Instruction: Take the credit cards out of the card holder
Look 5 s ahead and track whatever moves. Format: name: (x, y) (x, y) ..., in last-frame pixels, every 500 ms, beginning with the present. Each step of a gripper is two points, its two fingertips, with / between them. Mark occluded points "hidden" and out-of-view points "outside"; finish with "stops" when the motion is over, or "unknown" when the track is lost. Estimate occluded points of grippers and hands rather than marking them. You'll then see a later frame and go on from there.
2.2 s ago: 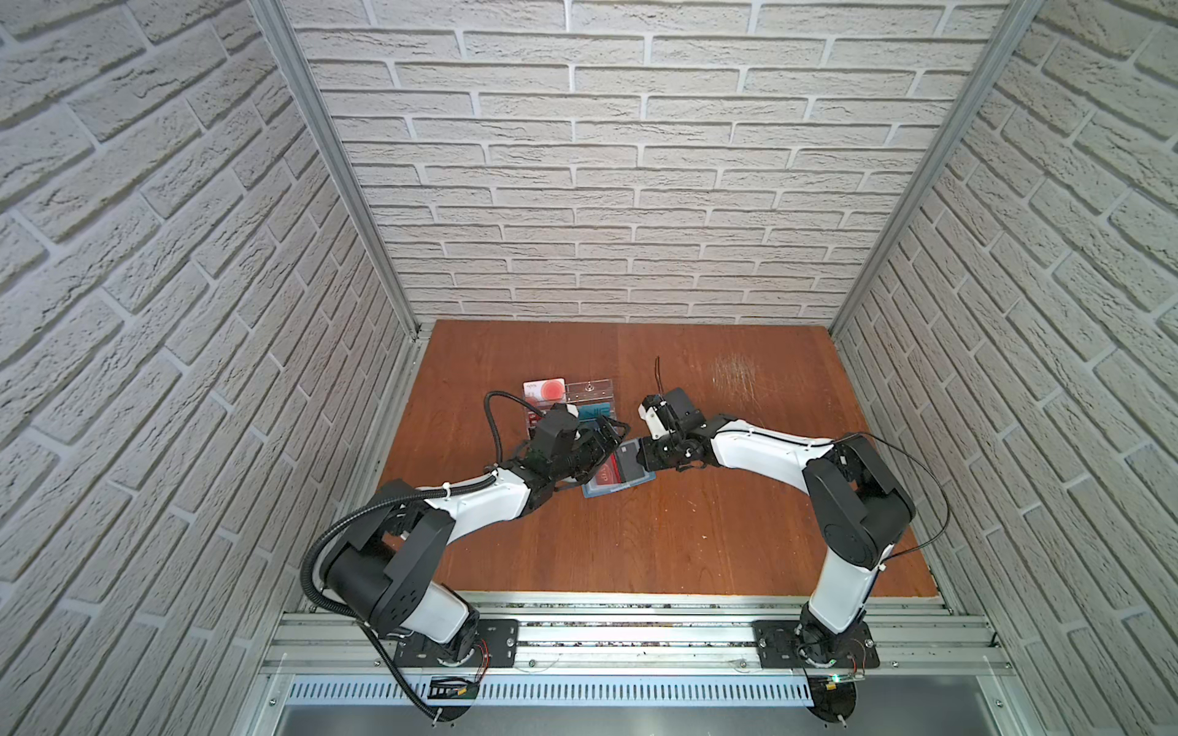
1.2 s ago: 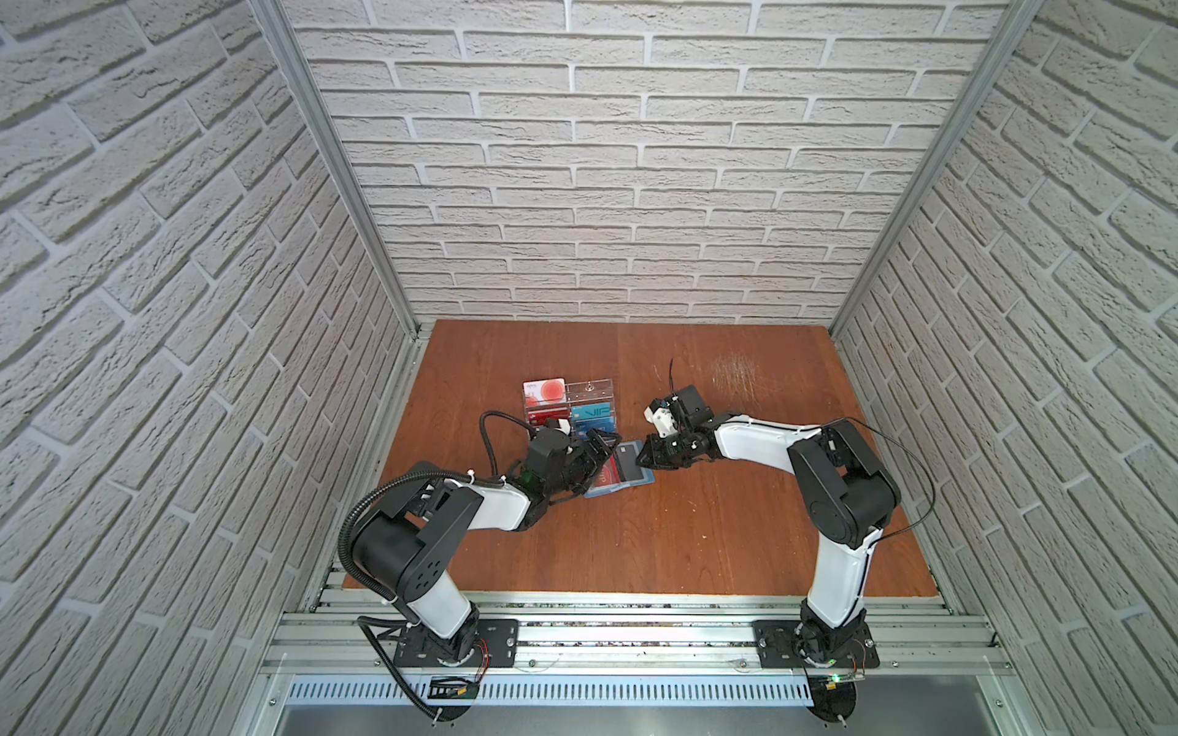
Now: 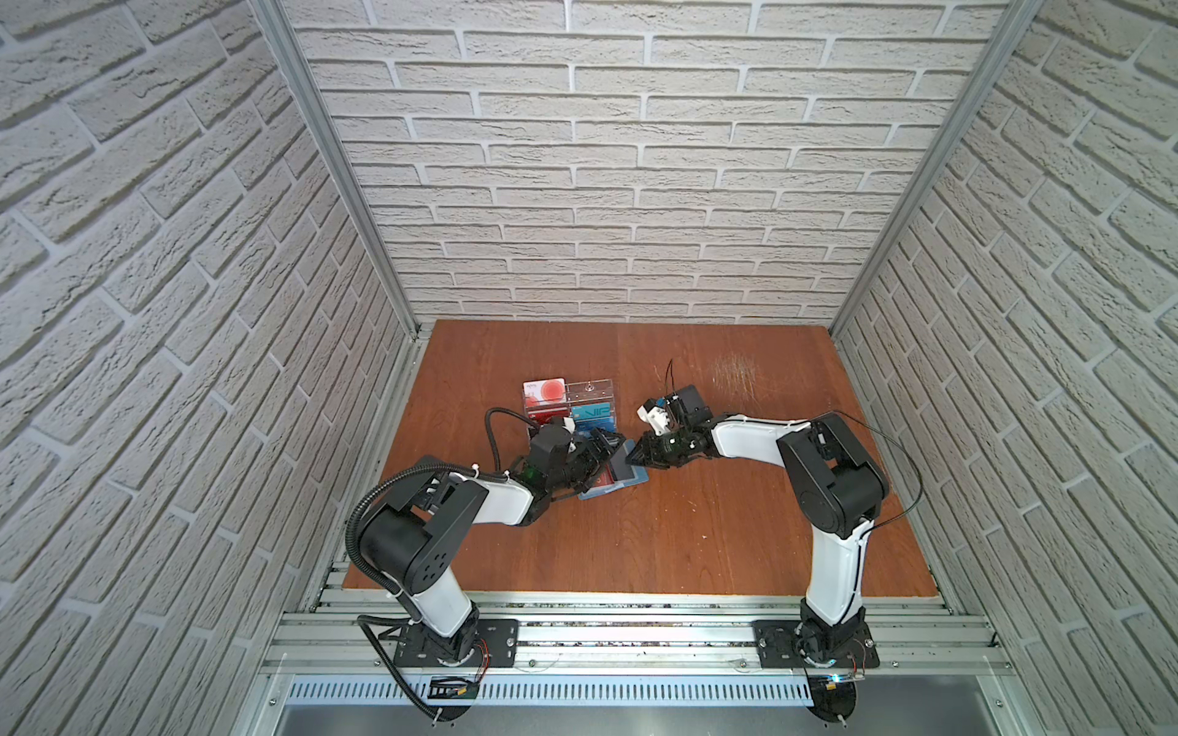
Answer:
black credit card: (622, 464) (622, 464) (622, 464) (622, 464) (622, 464) (622, 464) (620, 464) (617, 464) (612, 464) (604, 467) (592, 466)
robot's left gripper: (606, 467)/(624, 439) (614, 465)/(629, 441) (617, 464)/(630, 442) (620, 462)/(631, 444) (619, 462)/(626, 451) (614, 463)/(618, 457) (611, 464)/(613, 461) (609, 463)/(609, 462) (605, 462)/(605, 462) (599, 465)/(599, 465) (591, 465)/(591, 465)

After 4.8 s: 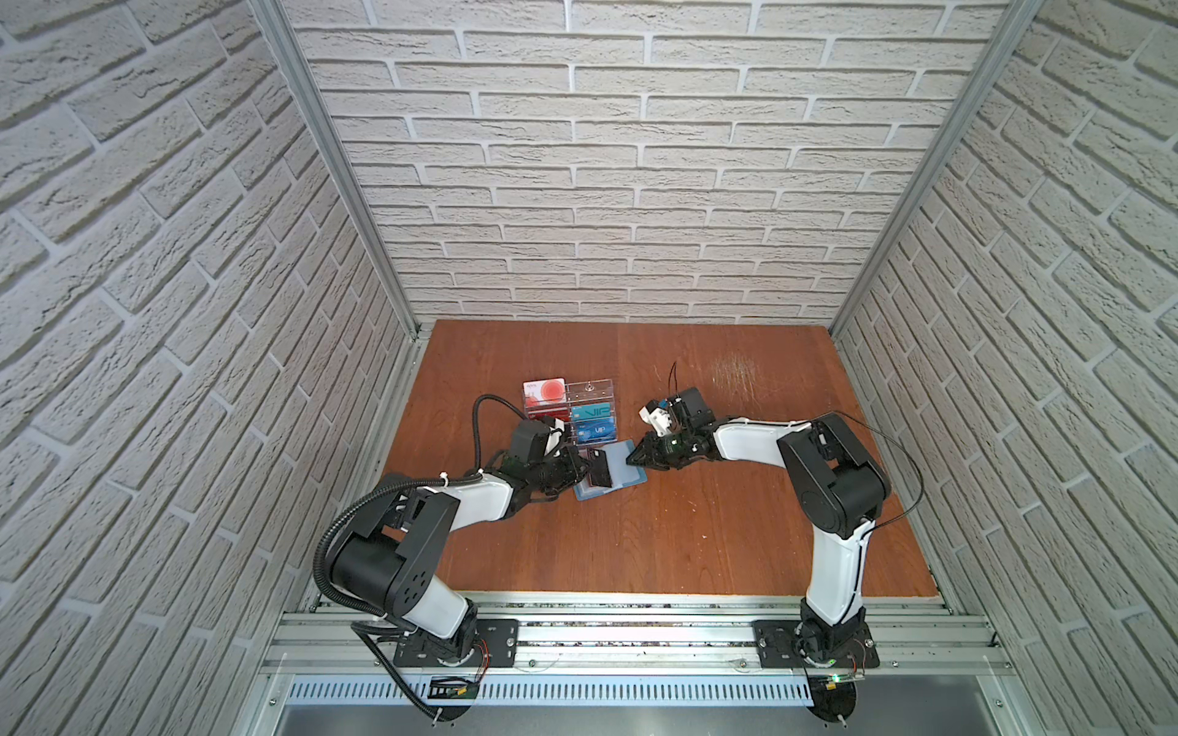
black credit card: (598, 469) (584, 460) (574, 445) (572, 415) (567, 393) (562, 390) (561, 390) (560, 392) (558, 395) (566, 398) (572, 399)
robot's left gripper: (593, 467)/(593, 466) (589, 467)/(589, 467) (570, 442)/(570, 442) (568, 434)/(568, 434) (561, 397)/(561, 397) (556, 397)/(556, 397) (556, 398)/(556, 398) (557, 399)/(557, 399) (557, 405)/(559, 401) (540, 417)/(547, 394) (527, 427)/(531, 400)
robot's right gripper: (626, 460)/(631, 461) (626, 457)/(637, 459) (626, 454)/(650, 458) (614, 441)/(634, 444) (597, 408)/(606, 414) (578, 402)/(584, 405) (576, 395)/(577, 396) (576, 395)/(576, 395) (575, 398)/(576, 398) (584, 394)/(584, 394) (586, 395)/(586, 395)

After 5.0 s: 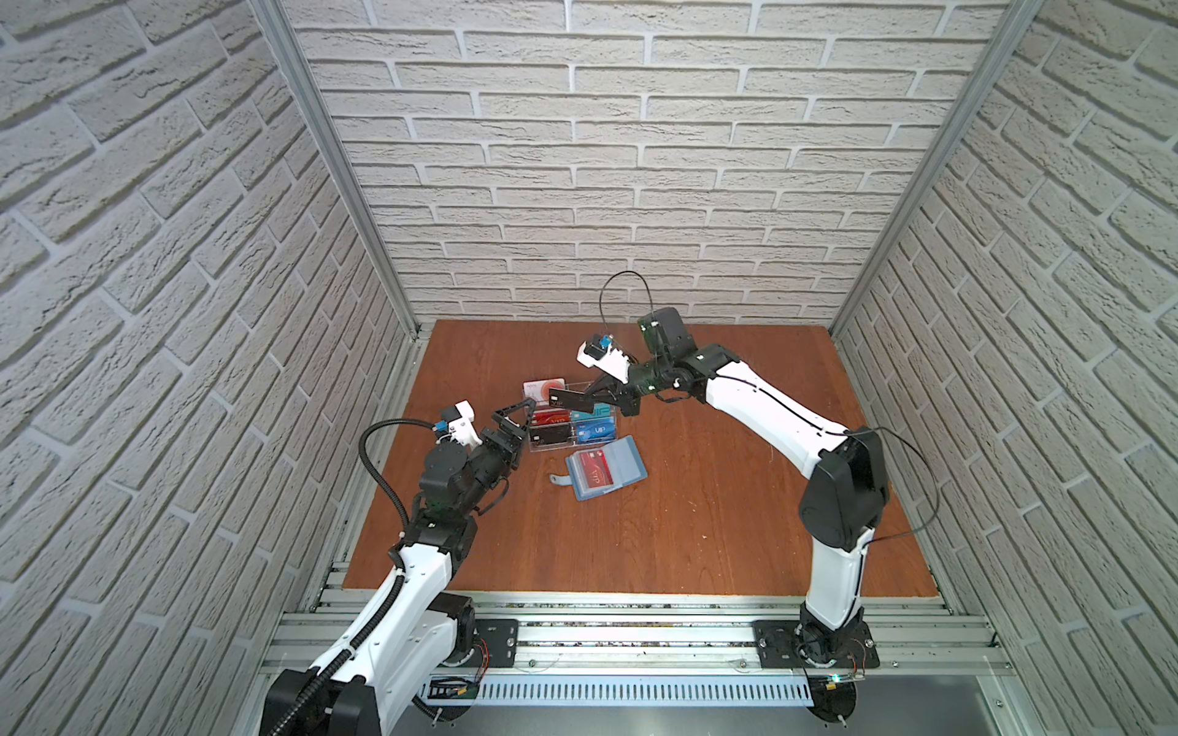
black credit card: (572, 399) (580, 407) (576, 408) (571, 410) (560, 421) (550, 427) stops
robot's left gripper: (528, 428)/(532, 402) (528, 450)/(530, 421) (530, 449)/(531, 420) (528, 449)/(529, 420) (527, 452)/(527, 423) (525, 452)/(525, 423) (525, 455)/(525, 425) (525, 455)/(525, 425) (524, 454)/(525, 425) (521, 454)/(524, 426) (476, 429)/(497, 406)
robot's right gripper: (584, 395)/(584, 394) (569, 412)/(569, 412) (561, 413)/(561, 412) (556, 413)/(556, 413) (557, 419)/(557, 418) (560, 424)/(560, 424) (560, 426)/(560, 420) (559, 425)/(559, 418) (559, 420)/(559, 411) (563, 410)/(563, 393) (622, 388)/(648, 352)

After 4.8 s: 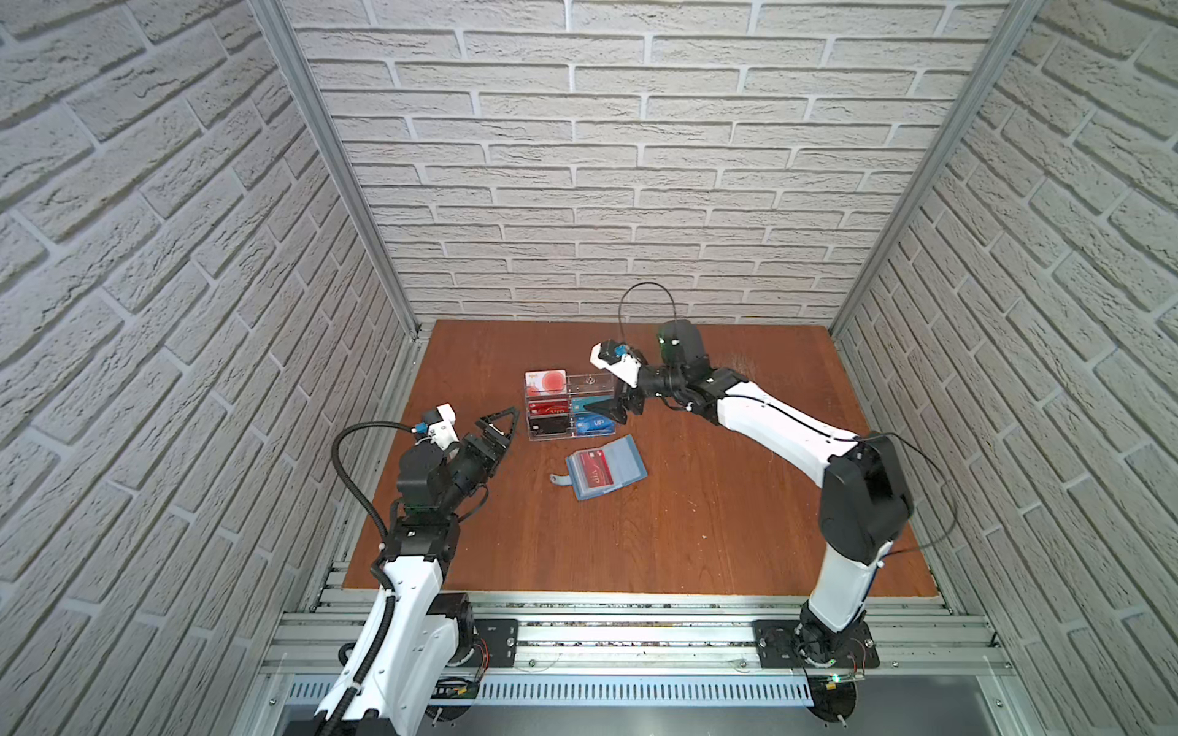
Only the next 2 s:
robot's left gripper: (506, 436)/(516, 411) (425, 440)/(462, 412) (418, 458)/(461, 439) (432, 441)/(475, 430) (435, 437)/(478, 427)
robot's right gripper: (584, 403)/(594, 361) (695, 404)/(738, 385) (763, 441)/(811, 444) (751, 425)/(797, 429) (744, 425)/(788, 426)

